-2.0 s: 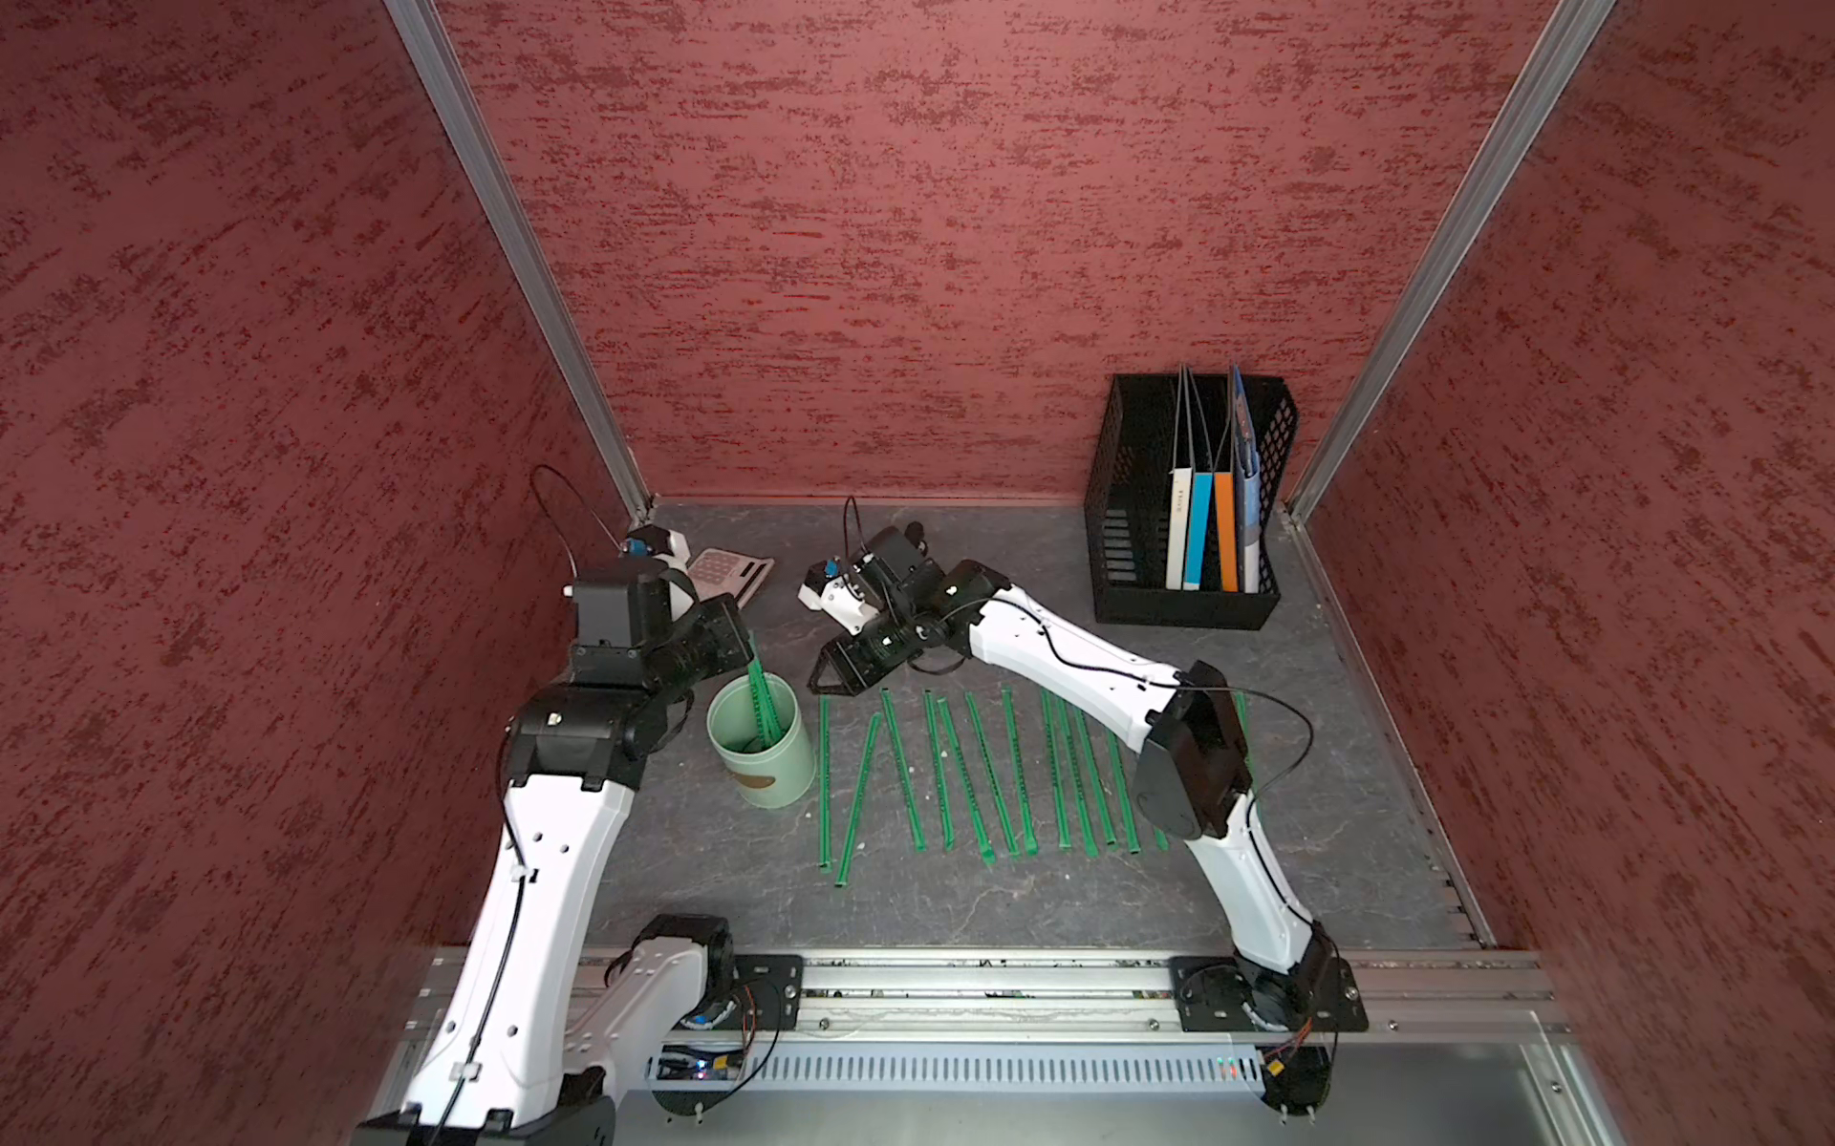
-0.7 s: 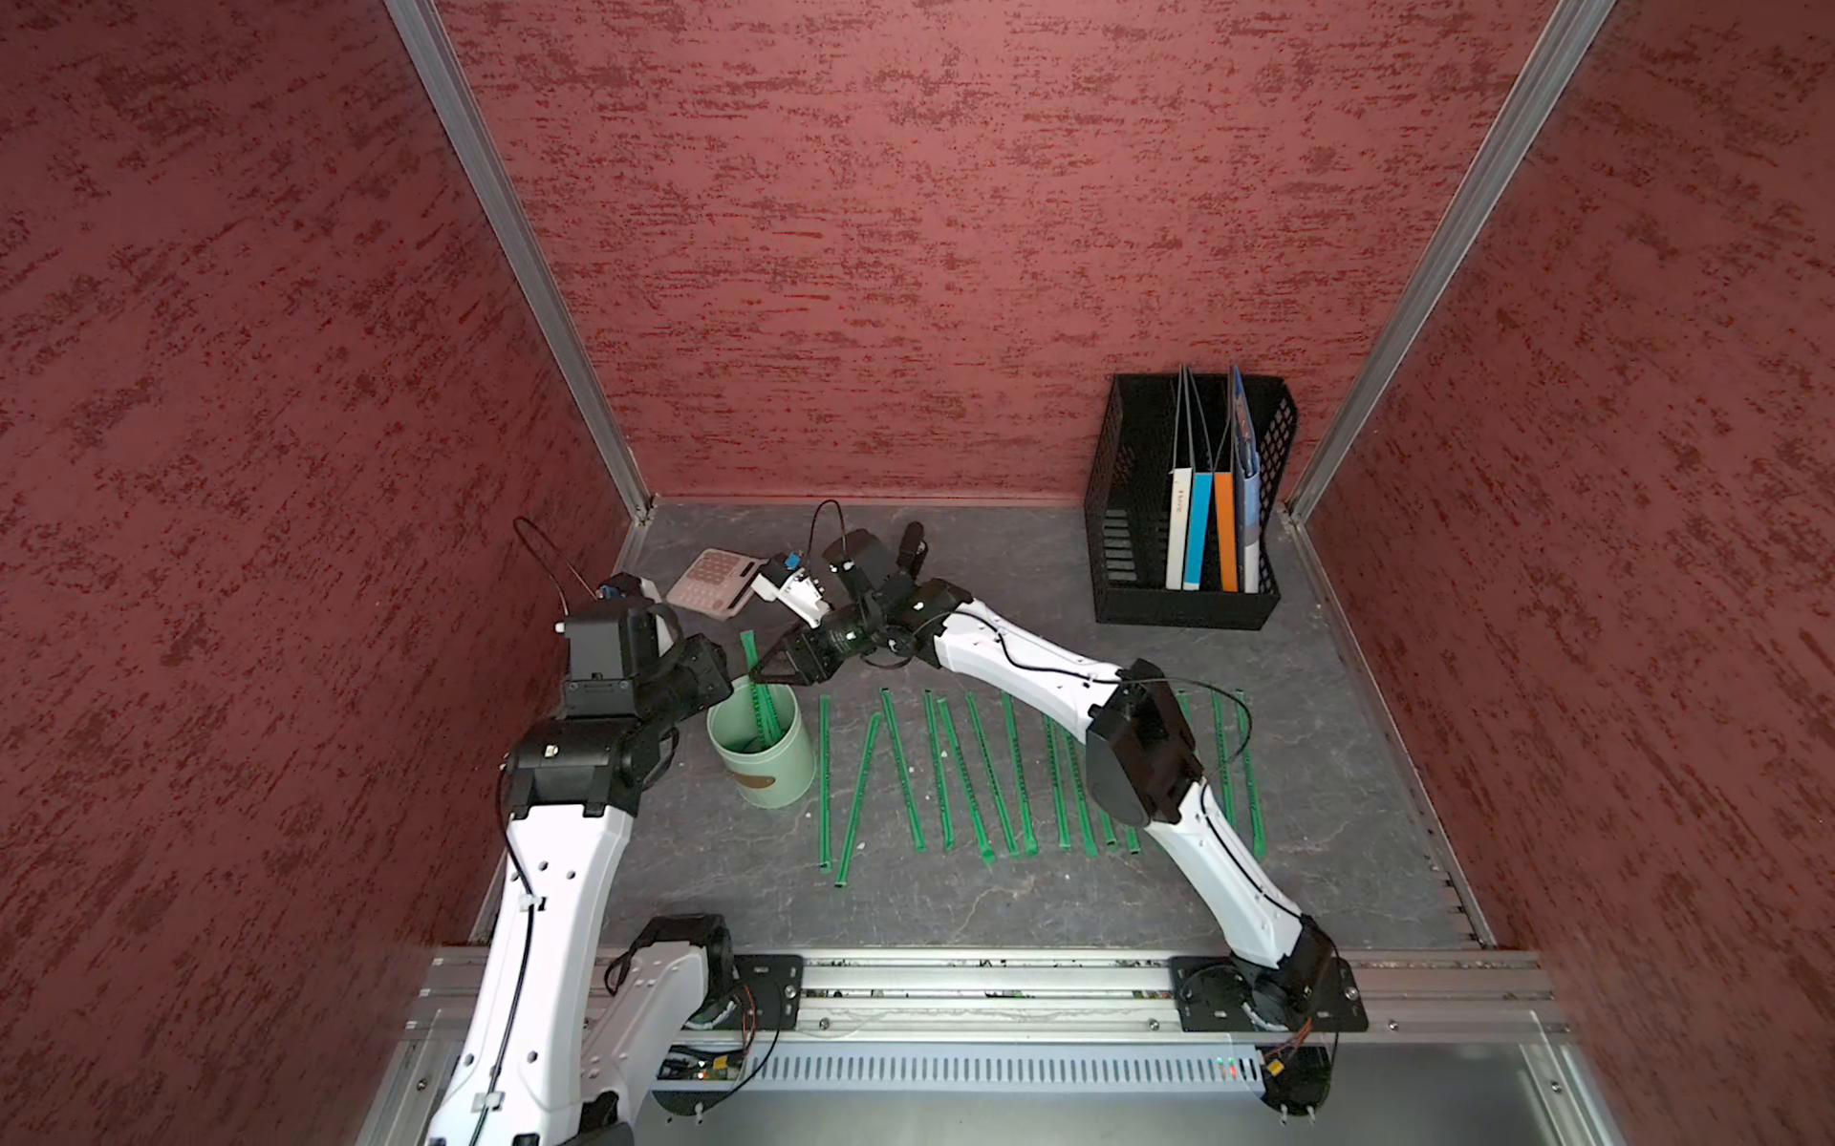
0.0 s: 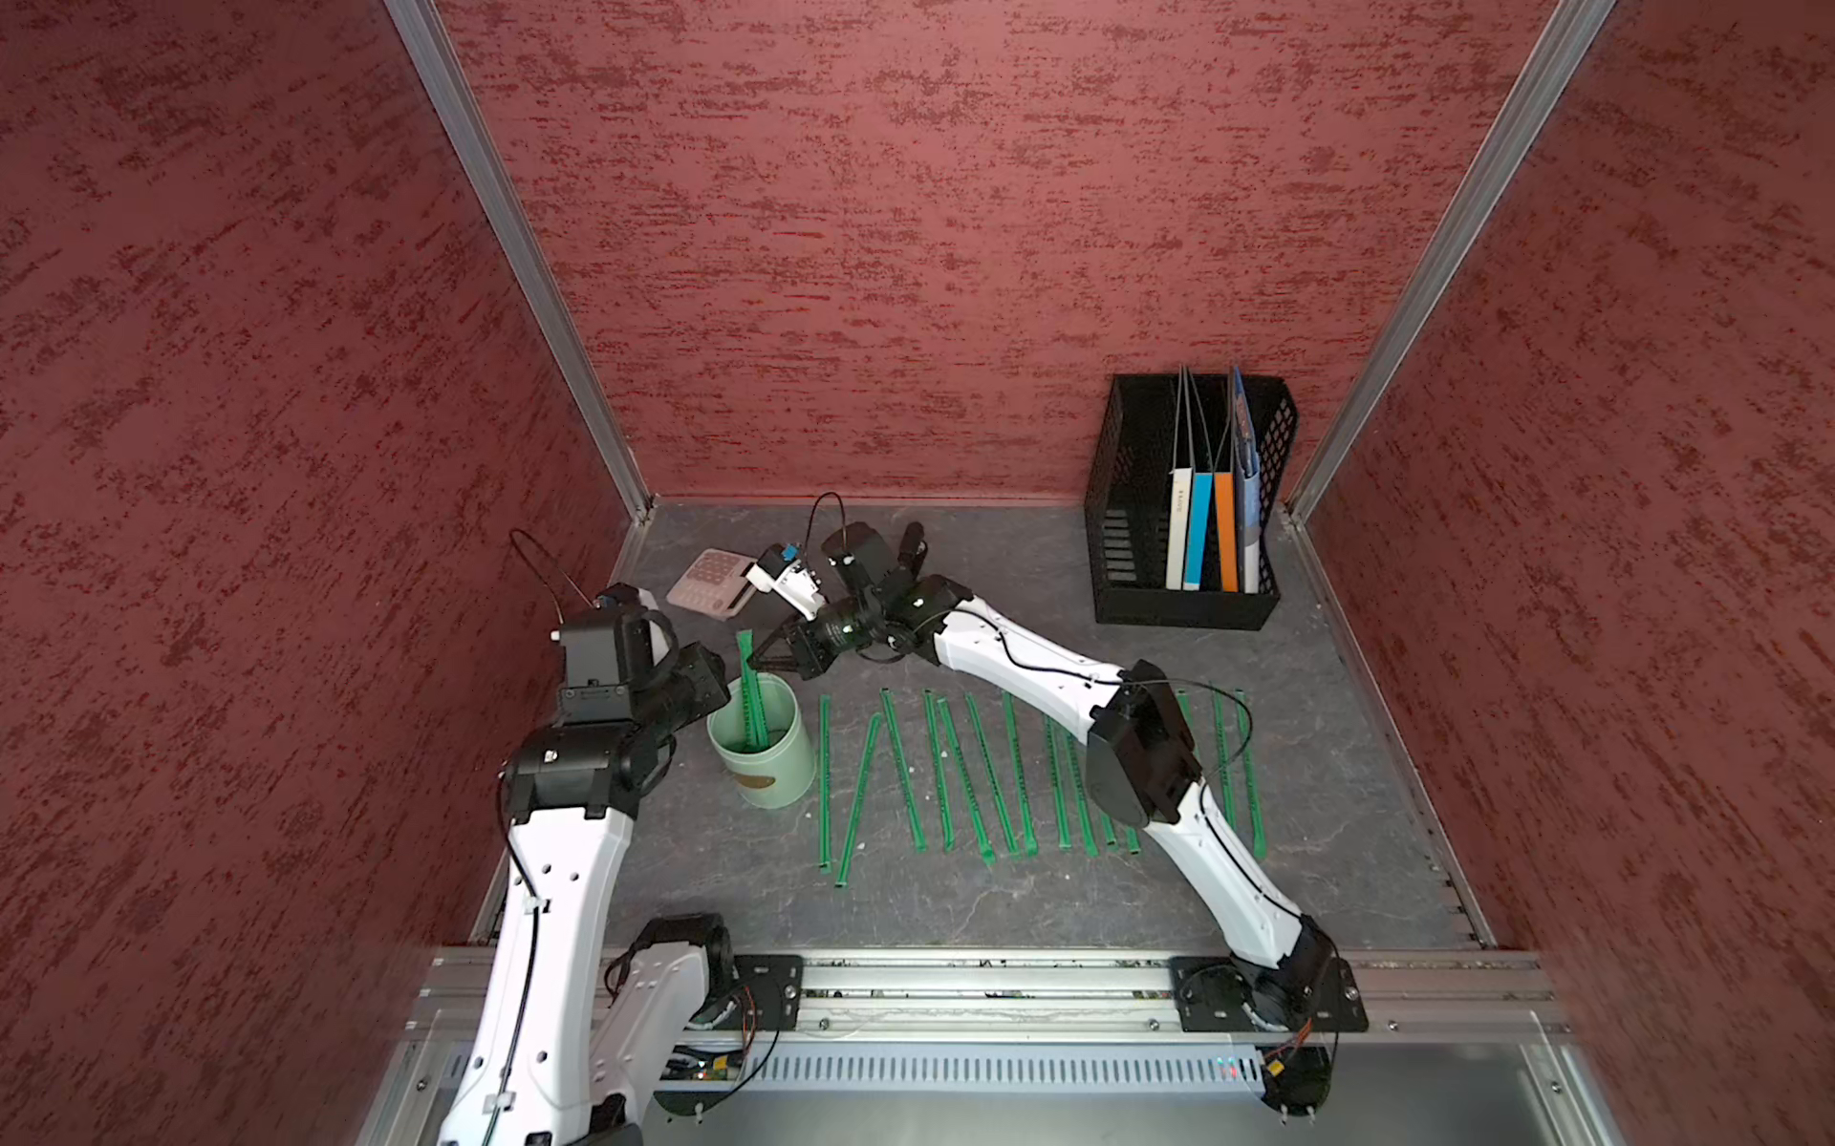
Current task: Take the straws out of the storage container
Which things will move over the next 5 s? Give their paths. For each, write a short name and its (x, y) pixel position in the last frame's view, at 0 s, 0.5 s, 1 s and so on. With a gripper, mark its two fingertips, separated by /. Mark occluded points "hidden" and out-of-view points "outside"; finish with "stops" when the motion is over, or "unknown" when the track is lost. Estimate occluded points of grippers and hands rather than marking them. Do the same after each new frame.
green wrapped straw: (754, 708) (760, 685) (766, 662) (844, 692) (895, 723) (908, 744) (926, 751) (919, 759) stops
right gripper: (748, 656)/(760, 668) (758, 626)/(766, 637) (768, 596)/(771, 607) (838, 625)/(843, 636) (884, 657)/(891, 667) (895, 681)/(904, 688) (909, 685)/(920, 690) (904, 688)/(916, 693) (860, 685)/(876, 693) (787, 677)/(804, 689) (754, 665)/(771, 679)

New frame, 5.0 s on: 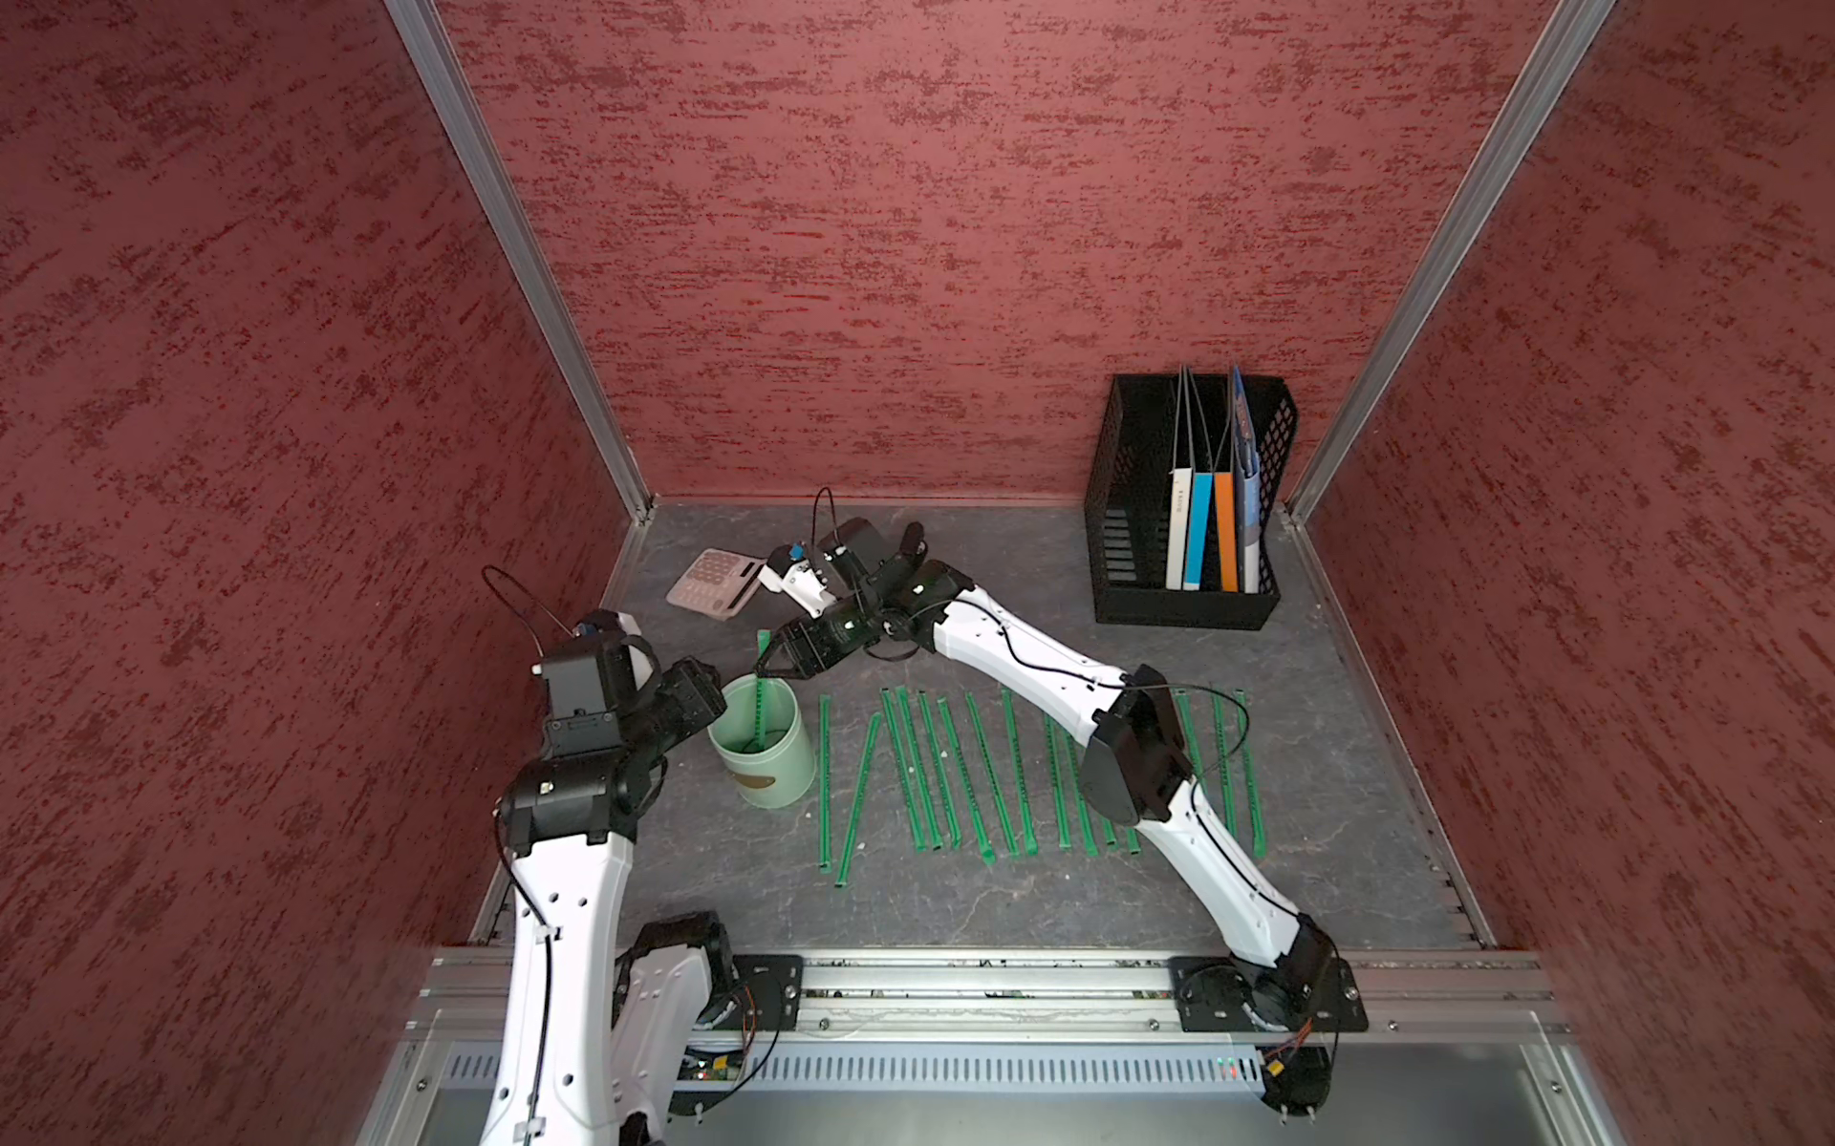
green wrapped straw: (760, 708) (756, 708) (756, 690) (788, 658) (873, 666) (979, 701) (1041, 739) (1039, 760) stops
right gripper: (754, 665)/(771, 679) (742, 654)/(756, 665) (750, 621)/(760, 631) (781, 579)/(790, 591) (858, 584)/(868, 594) (960, 616)/(973, 624) (1016, 656)/(1032, 659) (1015, 681)/(1032, 681) stops

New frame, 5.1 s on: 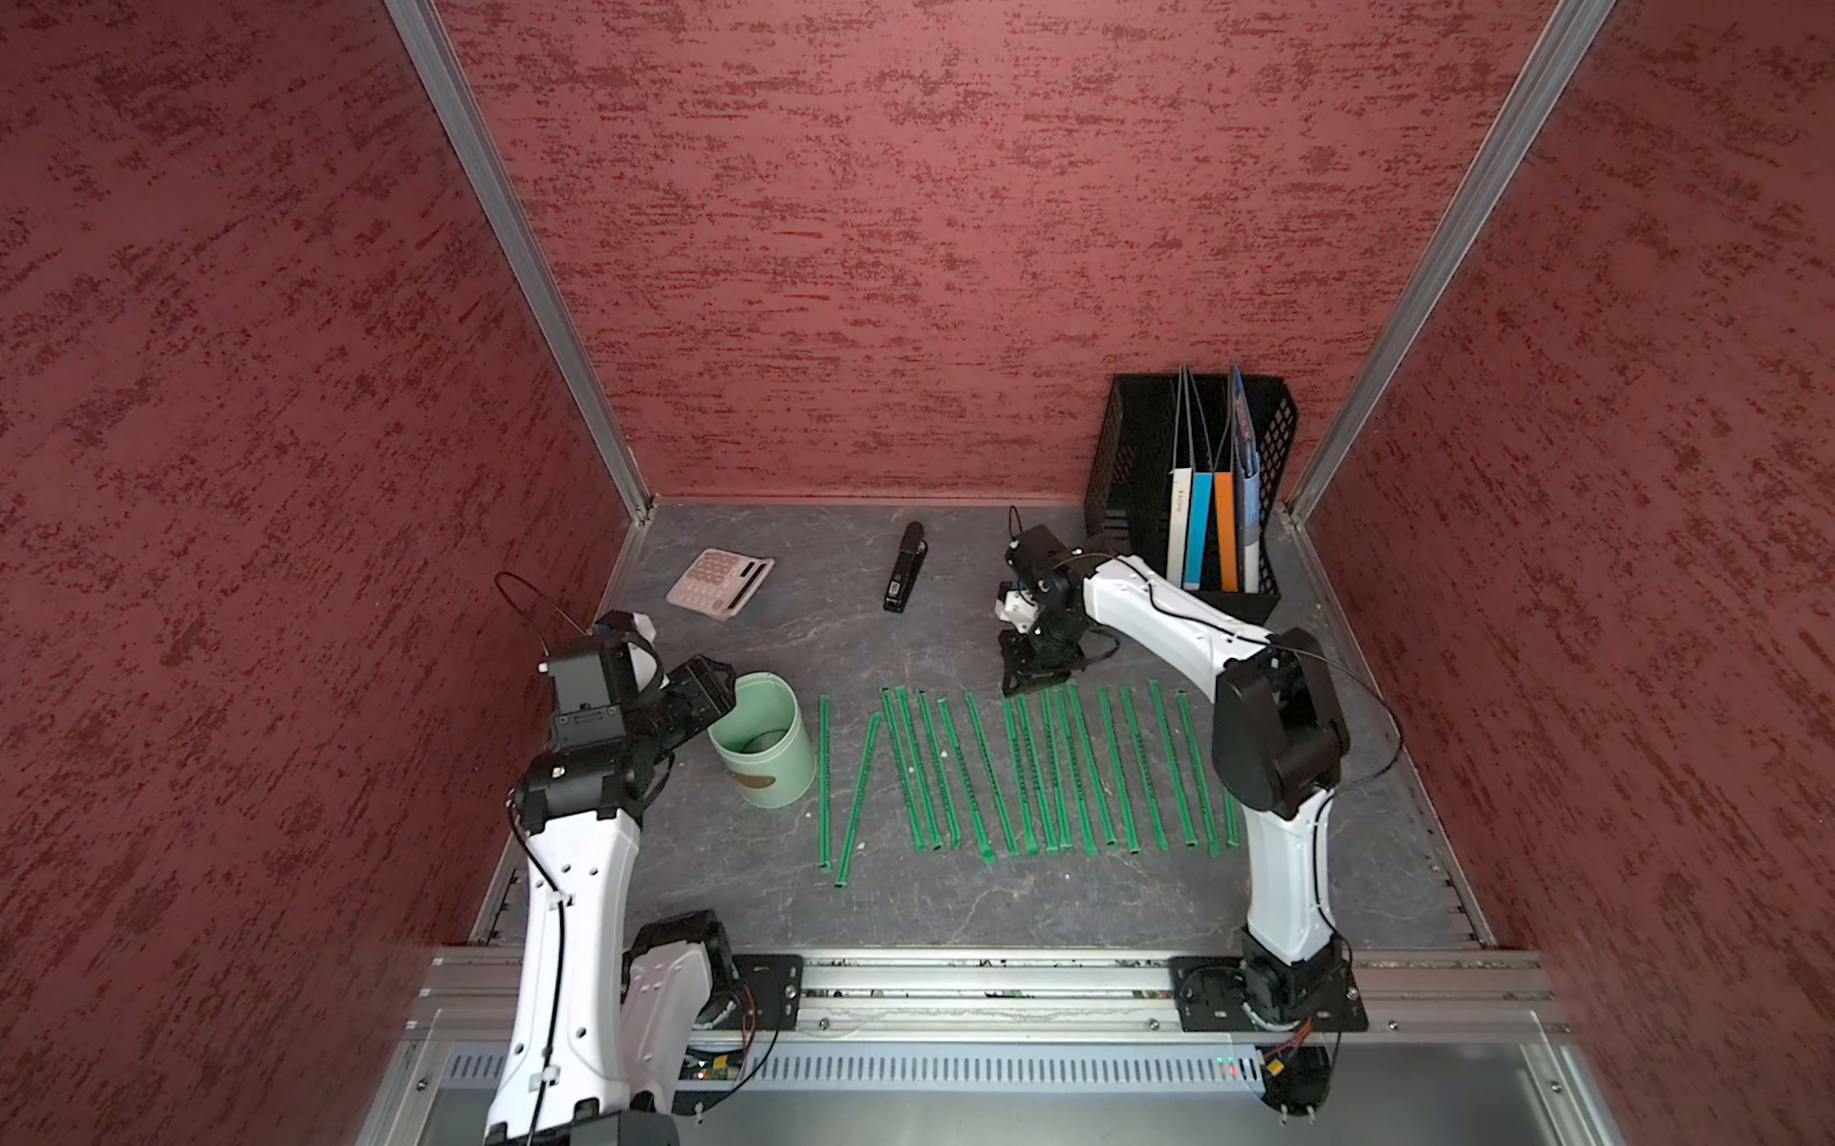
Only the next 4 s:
left gripper: (725, 665)/(737, 699) (740, 654)/(752, 692) (717, 632)/(732, 669) (688, 622)/(705, 659) (694, 633)/(711, 670) (722, 636)/(737, 670) (740, 642)/(774, 633) stops
right gripper: (1004, 690)/(1024, 690) (956, 665)/(979, 690) (1063, 622)/(1073, 656) (1170, 602)/(1167, 636) (1216, 622)/(1201, 656) (1213, 627)/(1198, 662) (1196, 636)/(1184, 670) (1174, 640)/(1170, 678) (1158, 639)/(1158, 679)

